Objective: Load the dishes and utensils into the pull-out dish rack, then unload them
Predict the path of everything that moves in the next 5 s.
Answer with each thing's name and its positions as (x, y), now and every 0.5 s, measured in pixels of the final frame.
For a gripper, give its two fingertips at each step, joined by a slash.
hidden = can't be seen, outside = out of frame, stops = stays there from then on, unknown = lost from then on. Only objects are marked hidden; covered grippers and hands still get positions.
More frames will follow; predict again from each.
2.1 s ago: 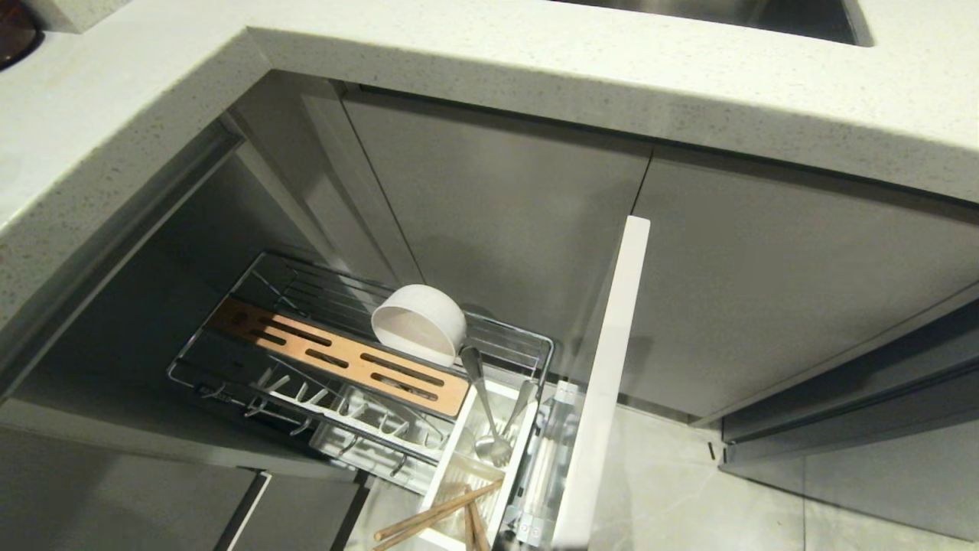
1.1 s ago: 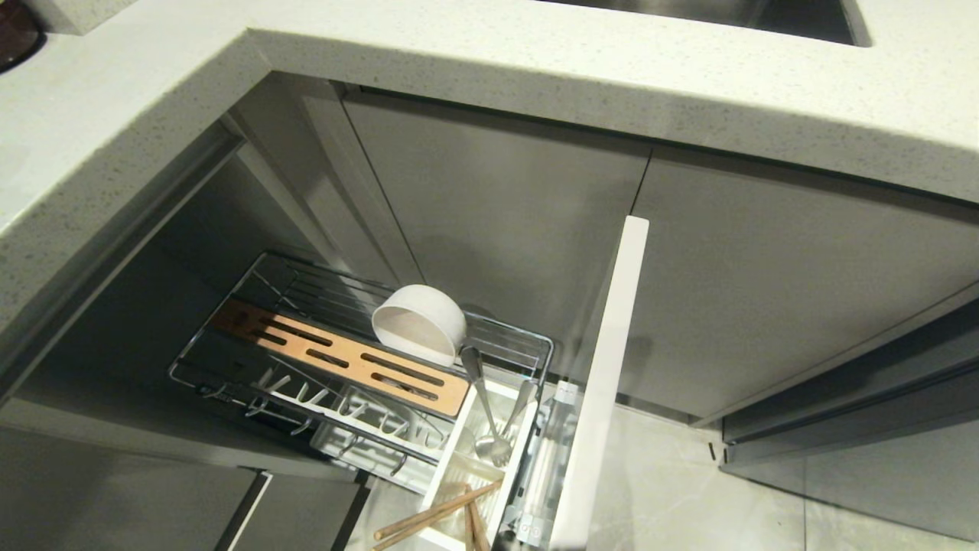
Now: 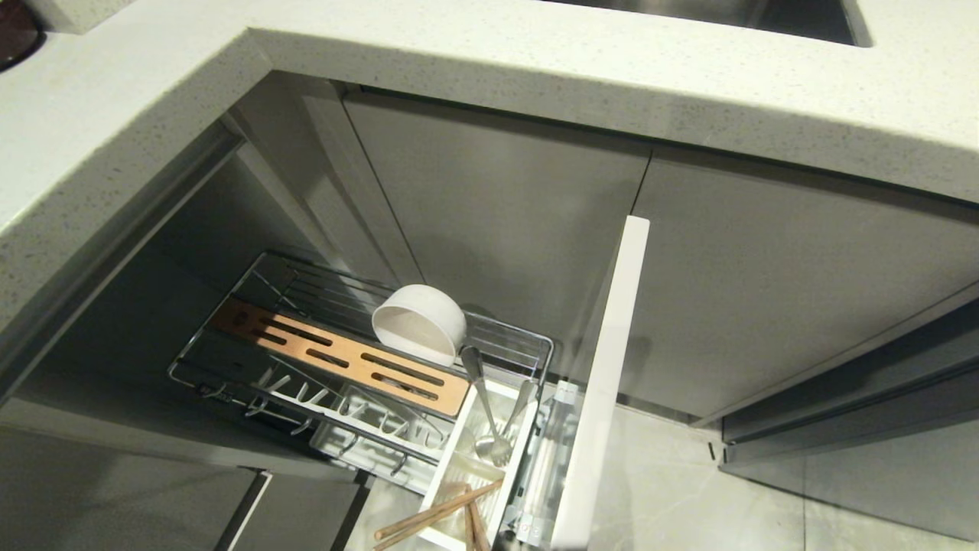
robot's left gripper: outside outside outside outside (13, 236)/(14, 233) (169, 284)/(170, 282) (290, 340)/(292, 339) (339, 364)/(374, 338) (376, 363)/(440, 316) (396, 344)/(464, 299) (403, 325)/(472, 282)

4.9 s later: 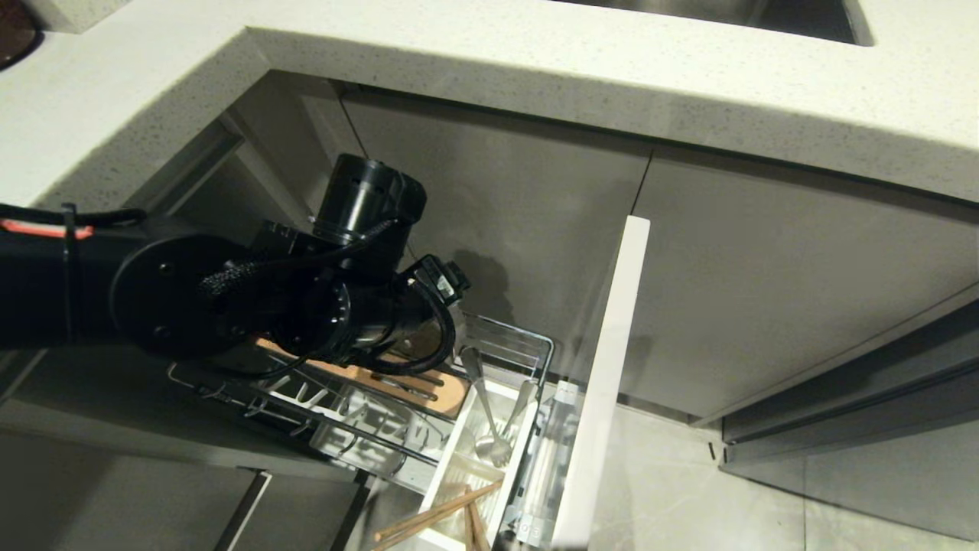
white bowl: (419, 324) (419, 324) (418, 323) (401, 307) (353, 253) (284, 164) (183, 61) (83, 3) hidden hidden hidden
robot's left gripper: (399, 330)/(467, 287) (416, 314)/(470, 282) (437, 303)/(453, 293) (442, 282)/(443, 282) (415, 234)/(416, 233) (353, 128)/(355, 126) outside outside outside outside outside

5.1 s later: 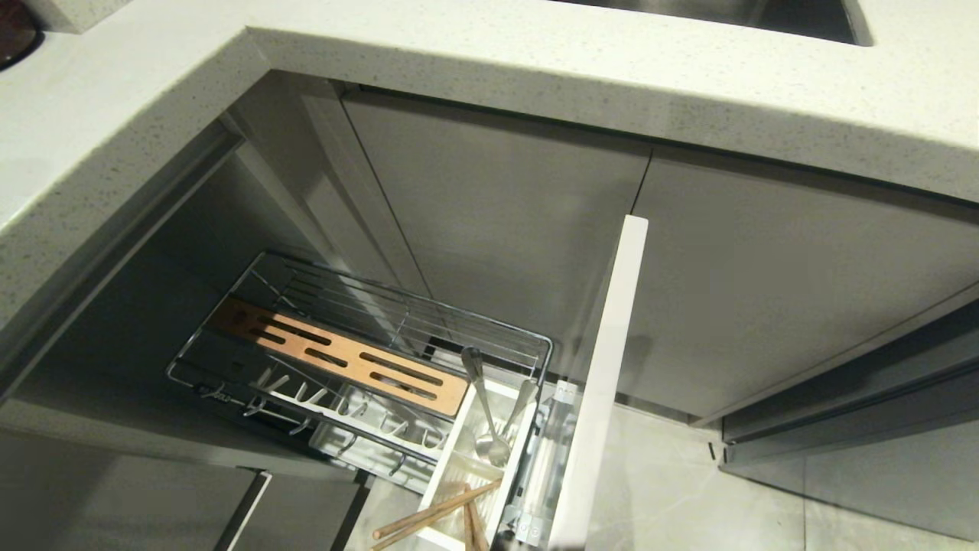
robot's left gripper: outside outside outside outside outside outside outside (216, 174)/(217, 172) (279, 373)/(281, 373) (295, 460)/(365, 461) (307, 544)/(416, 549)

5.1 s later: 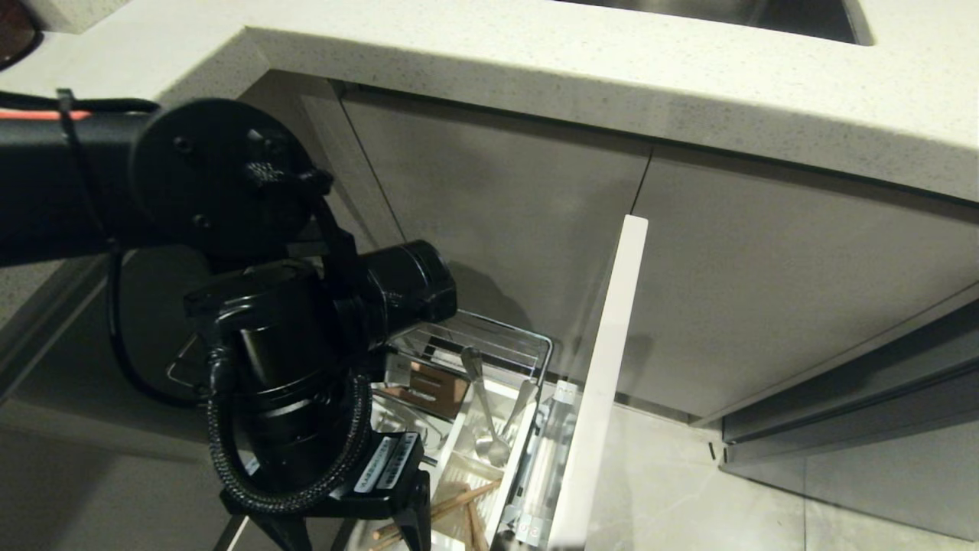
wooden chopstick: (436, 510) (436, 510) (436, 510) (436, 510) (432, 512) (424, 520) (416, 534) (354, 510) (292, 486) (207, 386) (75, 133)

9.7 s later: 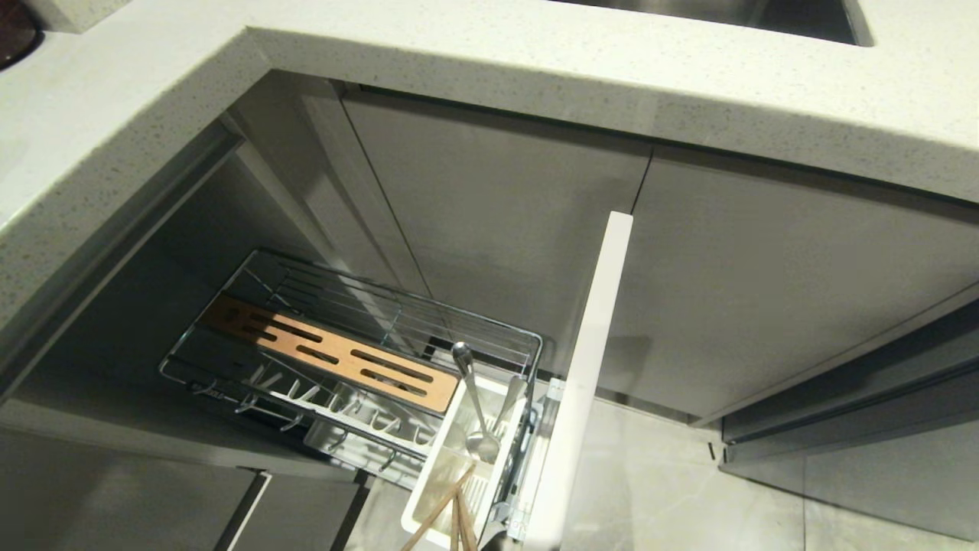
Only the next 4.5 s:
robot's left gripper: outside outside outside outside outside (63, 98)/(64, 96) (261, 318)/(263, 318) (282, 438)/(353, 446) (324, 501)/(425, 523) outside

